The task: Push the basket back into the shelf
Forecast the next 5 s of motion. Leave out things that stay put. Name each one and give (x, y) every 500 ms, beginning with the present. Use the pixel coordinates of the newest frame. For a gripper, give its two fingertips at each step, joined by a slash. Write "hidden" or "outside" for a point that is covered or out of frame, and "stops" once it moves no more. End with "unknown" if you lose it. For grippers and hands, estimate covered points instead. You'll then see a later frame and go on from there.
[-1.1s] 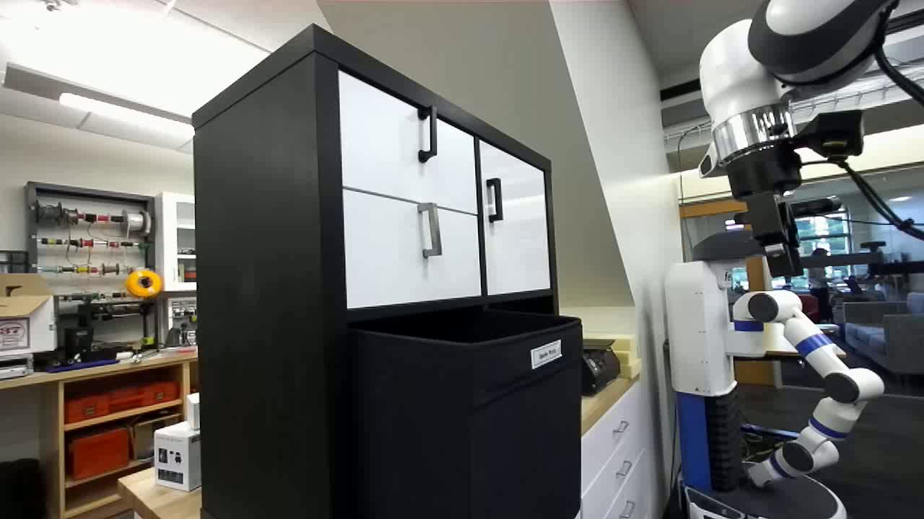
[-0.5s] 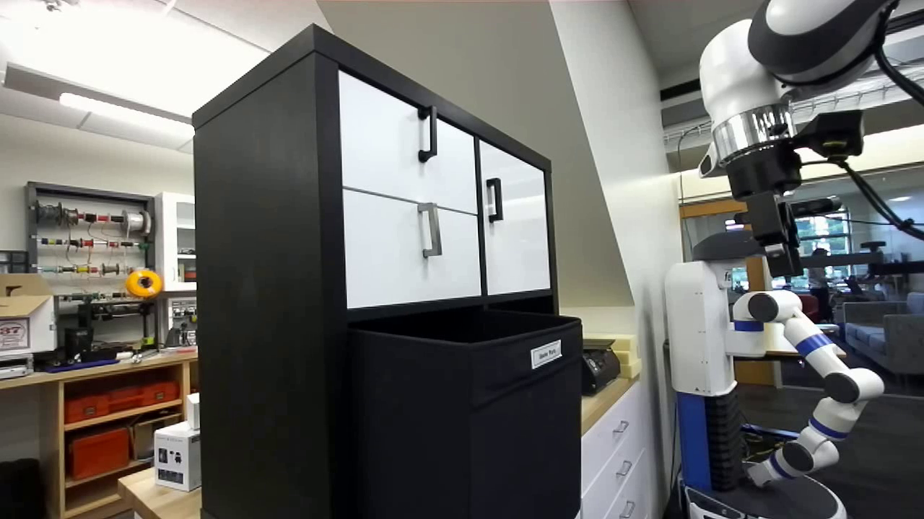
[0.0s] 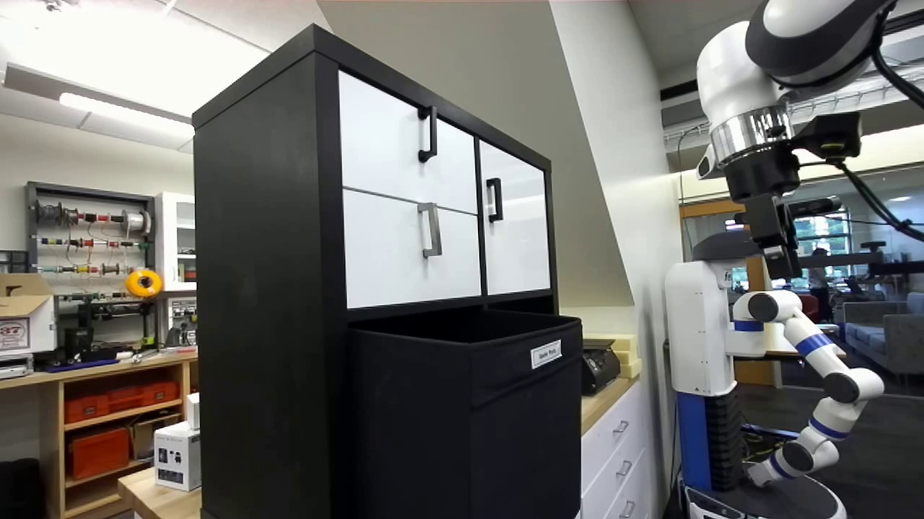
gripper: (791, 277)/(781, 278) (770, 289)/(755, 294) (721, 311)/(703, 316) (672, 336)/(651, 343) (645, 367)/(621, 376) (645, 366)/(620, 375) (640, 378)/(617, 391) (616, 414)/(595, 439) (593, 442)/(578, 456) (572, 447)/(570, 448) (547, 427)/(546, 428)

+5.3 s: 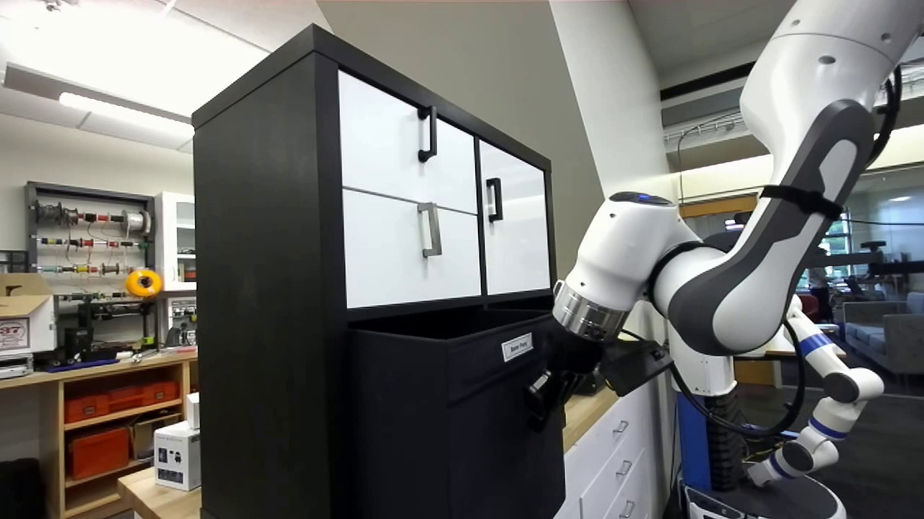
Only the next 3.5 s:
black fabric basket with white label: (453, 418) (441, 418) (429, 417) (421, 415) stops
gripper: (535, 427)/(533, 428) (503, 430)/(502, 431) (462, 444)/(461, 444) (439, 440)/(438, 441) (436, 452)/(432, 455) (468, 505)/outside (555, 452)/(524, 479) (593, 426)/(568, 451)

